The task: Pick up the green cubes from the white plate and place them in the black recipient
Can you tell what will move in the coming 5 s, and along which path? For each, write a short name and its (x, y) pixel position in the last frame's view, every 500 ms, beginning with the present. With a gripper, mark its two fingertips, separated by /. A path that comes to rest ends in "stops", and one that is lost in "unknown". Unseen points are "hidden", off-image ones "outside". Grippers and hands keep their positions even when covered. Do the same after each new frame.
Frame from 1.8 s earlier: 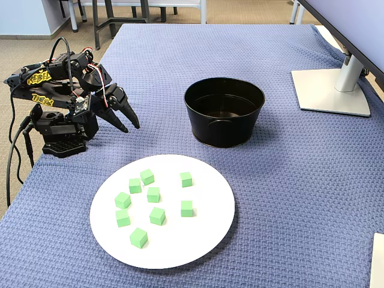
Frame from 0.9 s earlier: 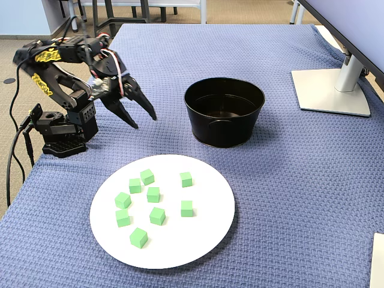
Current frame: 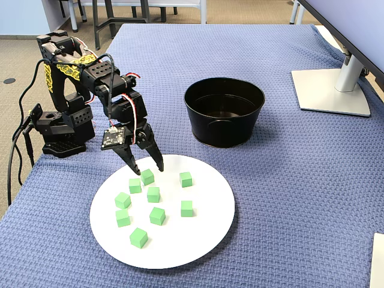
green cube: (154, 194) (154, 194) (153, 194) (152, 194) (151, 194) (160, 143) (170, 92) hidden hidden hidden hidden
gripper: (143, 177)/(155, 175) (149, 185)/(161, 184) (148, 192)/(159, 192) (146, 198)/(156, 197) (149, 199)/(151, 199) (138, 165)/(140, 165) (171, 97)/(173, 96) (221, 87)/(223, 86) (222, 83)/(235, 74) (183, 99)/(184, 98) (173, 162)/(177, 160)

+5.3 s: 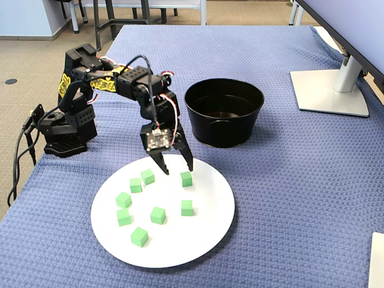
green cube: (186, 179) (186, 179) (186, 179) (185, 180) (177, 173) (171, 135) (194, 100) hidden hidden hidden hidden
gripper: (172, 177)/(184, 174) (178, 176)/(191, 172) (181, 185)/(193, 179) (179, 187)/(189, 183) (180, 186)/(182, 186) (165, 130)/(167, 129) (191, 86)/(192, 84) (206, 92)/(220, 82) (176, 109)/(178, 107) (154, 160)/(154, 160) (141, 191)/(148, 187)

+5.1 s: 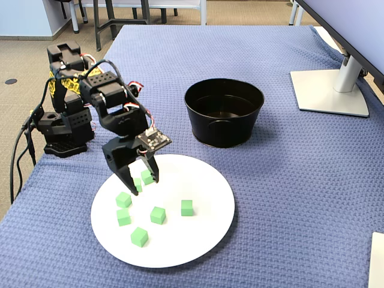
green cube: (157, 216) (157, 216) (157, 216) (157, 216) (157, 216) (157, 216) (151, 194) (145, 172) (175, 115) (210, 91) (222, 105)
gripper: (140, 197)/(150, 190) (142, 198)/(155, 187) (143, 212)/(155, 200) (149, 218)/(161, 206) (152, 225)/(164, 211) (154, 228)/(164, 216) (156, 231)/(157, 229) (143, 185)/(145, 184) (174, 119)/(176, 117) (212, 82)/(214, 81) (214, 84)/(234, 68)

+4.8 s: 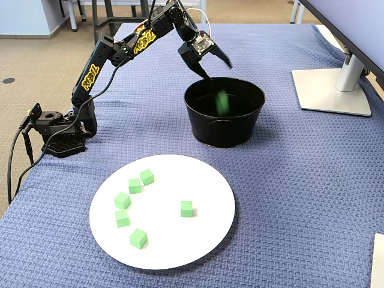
green cube: (222, 103) (223, 108) (224, 113) stops
green cube: (122, 218) (122, 218) (122, 218) (123, 219) (124, 222) (125, 224) (125, 225) (125, 225) (124, 224) (121, 223) (119, 216)
gripper: (217, 82)/(226, 75) (201, 98)/(227, 78) (155, 171)/(187, 160) (137, 191)/(159, 187) (120, 224)/(146, 221) (120, 224)/(147, 222) (118, 229)/(143, 226) (117, 230)/(137, 228) (117, 230)/(129, 229) (117, 230)/(120, 229) (116, 227)/(119, 227)

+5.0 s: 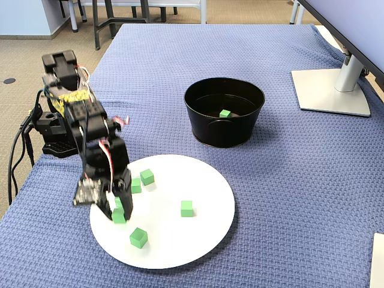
green cube: (119, 215) (148, 138) (186, 93) (215, 101) hidden hidden hidden hidden hidden hidden hidden
gripper: (116, 225)/(118, 224) (141, 145)/(144, 145) (192, 84)/(194, 83) (213, 93)/(225, 86) (198, 100)/(203, 98) (146, 186)/(160, 187) (138, 213)/(154, 218) (137, 226)/(151, 230) (137, 233)/(151, 235) (131, 238)/(143, 240) (129, 242)/(137, 244)

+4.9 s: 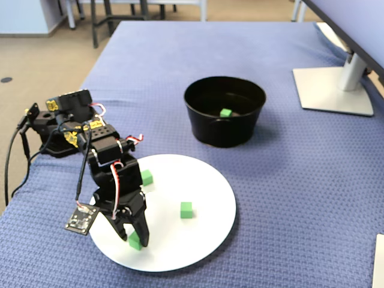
green cube: (137, 240) (131, 237) (130, 199) (152, 138) (183, 94) hidden hidden hidden hidden hidden hidden
gripper: (129, 241)/(138, 244) (129, 242)/(131, 242) (119, 208)/(121, 208) (146, 144)/(148, 144) (184, 102)/(186, 101) (212, 94)/(219, 90) (208, 102)/(220, 96) (179, 161)/(193, 155) (173, 209)/(192, 197) (179, 222)/(197, 209) (187, 218)/(202, 205)

